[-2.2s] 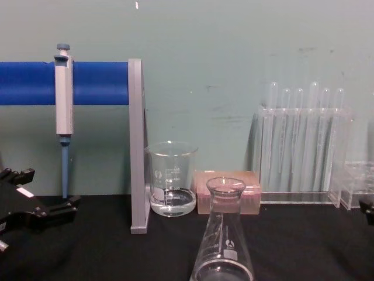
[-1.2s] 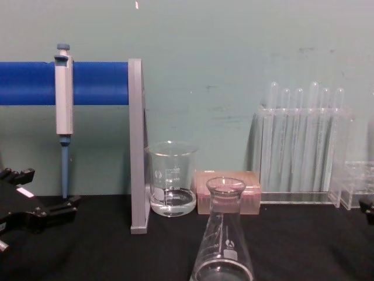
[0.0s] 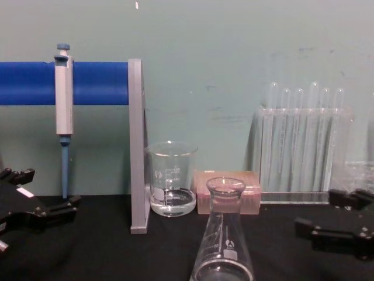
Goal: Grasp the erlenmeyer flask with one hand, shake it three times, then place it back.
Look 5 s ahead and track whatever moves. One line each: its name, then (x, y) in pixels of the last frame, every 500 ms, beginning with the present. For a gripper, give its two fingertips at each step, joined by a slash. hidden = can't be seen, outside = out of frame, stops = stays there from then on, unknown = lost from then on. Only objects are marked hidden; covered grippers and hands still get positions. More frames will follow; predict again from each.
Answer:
glass erlenmeyer flask: (223, 247) (223, 247) (223, 247) (223, 247) (223, 247) (223, 247) (224, 247) (227, 234) (232, 205) (241, 160) (247, 149)
robot's right gripper: (298, 224)/(330, 195) (249, 230)/(281, 200) (222, 227)/(255, 197) (205, 221)/(239, 193) (193, 219)/(227, 192) (193, 219)/(226, 191) (200, 212)/(220, 196) (204, 209)/(219, 197) (210, 170)/(226, 159) (223, 113)/(241, 104) (228, 105)/(247, 96)

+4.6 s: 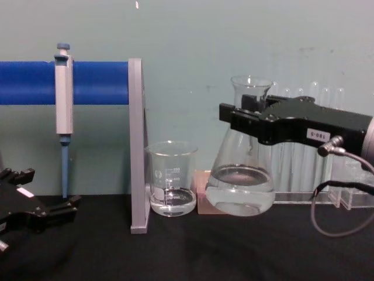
glass erlenmeyer flask: (243, 150) (248, 148) (238, 154) (228, 159) (212, 166) (175, 188) (161, 204) (186, 192) (231, 169) (274, 160) (296, 157)
robot's right gripper: (225, 107)/(243, 99) (229, 106)/(247, 98) (229, 110)/(247, 102) (222, 114)/(240, 106) (192, 119)/(211, 110) (145, 135)/(165, 123) (123, 153)/(144, 138) (151, 144)/(171, 131) (210, 125)/(228, 115) (255, 118)/(273, 111) (279, 117)/(297, 110)

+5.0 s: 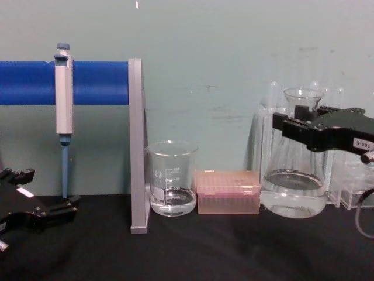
glass erlenmeyer flask: (296, 157) (278, 161) (254, 165) (211, 177) (184, 192) (177, 198) (213, 179) (257, 161) (295, 152) (295, 153) (272, 158)
robot's right gripper: (279, 117)/(297, 110) (274, 119)/(292, 111) (234, 122)/(252, 113) (187, 130)/(206, 119) (156, 142)/(175, 129) (144, 149)/(163, 134) (188, 133)/(206, 122) (237, 117)/(255, 108) (281, 110)/(300, 103) (296, 110)/(315, 103) (271, 112)/(289, 104)

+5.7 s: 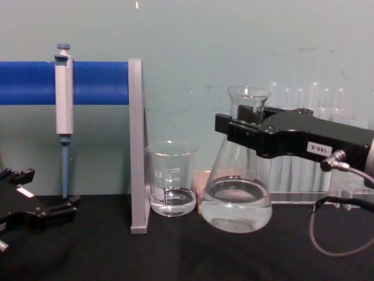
glass erlenmeyer flask: (240, 164) (236, 166) (236, 165) (236, 164) (235, 165) (235, 165) (236, 164) (236, 165) (235, 166) (235, 167) (233, 185)
robot's right gripper: (220, 119)/(239, 110) (213, 121)/(232, 113) (217, 120)/(236, 112) (217, 119)/(235, 111) (216, 119)/(234, 111) (215, 120)/(234, 112) (217, 119)/(235, 111) (217, 119)/(235, 112) (216, 120)/(235, 112) (216, 120)/(234, 112) (214, 136)/(232, 128)

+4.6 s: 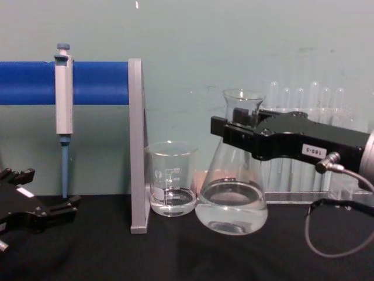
glass erlenmeyer flask: (235, 167) (233, 190) (231, 210) (230, 229) (230, 233) (230, 237) (230, 242) (232, 243) stops
robot's right gripper: (216, 121)/(234, 113) (213, 143)/(231, 134) (211, 169)/(228, 160) (208, 188)/(225, 178) (208, 196)/(224, 186) (208, 202)/(224, 192) (207, 203)/(224, 194) (200, 208)/(232, 189) (199, 209)/(235, 187) (229, 219)/(262, 195) (271, 203)/(303, 180)

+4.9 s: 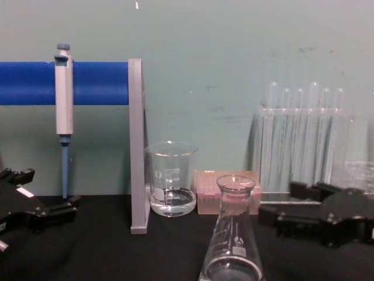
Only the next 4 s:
robot's right gripper: (259, 214)/(289, 188) (303, 175)/(348, 163) (303, 217)/(348, 206) (302, 225)/(346, 213) stops

